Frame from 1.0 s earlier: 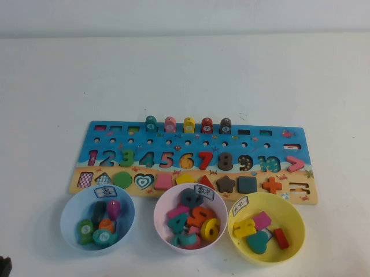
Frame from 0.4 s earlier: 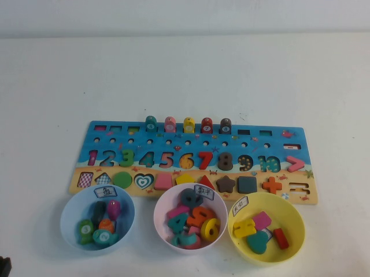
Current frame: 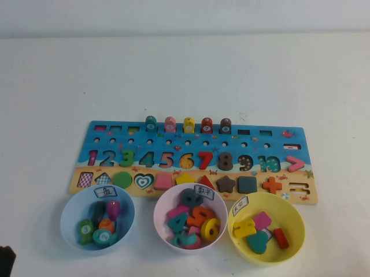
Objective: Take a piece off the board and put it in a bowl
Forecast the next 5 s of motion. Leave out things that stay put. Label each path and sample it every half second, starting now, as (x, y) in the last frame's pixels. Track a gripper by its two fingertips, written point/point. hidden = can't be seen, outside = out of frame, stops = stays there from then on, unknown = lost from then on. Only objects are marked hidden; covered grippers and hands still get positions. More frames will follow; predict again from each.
robot's left gripper: (6, 257)/(6, 257) (0, 239)/(0, 239) (20, 227)/(20, 227) (44, 166)/(44, 166) (121, 141)/(121, 141) (137, 86)/(137, 86) (138, 109)/(153, 115) (140, 113)/(155, 118) (142, 121)/(157, 124) (145, 127)/(155, 129) (146, 127)/(155, 129)

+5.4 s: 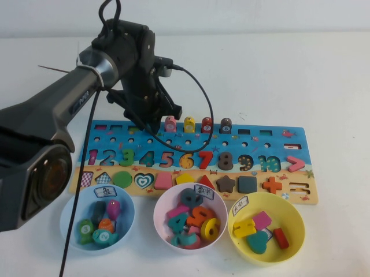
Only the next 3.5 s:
teal number 4 fish piece: (150, 123) hidden hidden hidden (103, 225) stops
robot's left gripper: (146, 127)/(155, 129) (147, 120)/(156, 122) (154, 98)/(164, 101) (107, 195)/(118, 200) (82, 204)/(105, 215) (67, 201)/(72, 203) outside outside

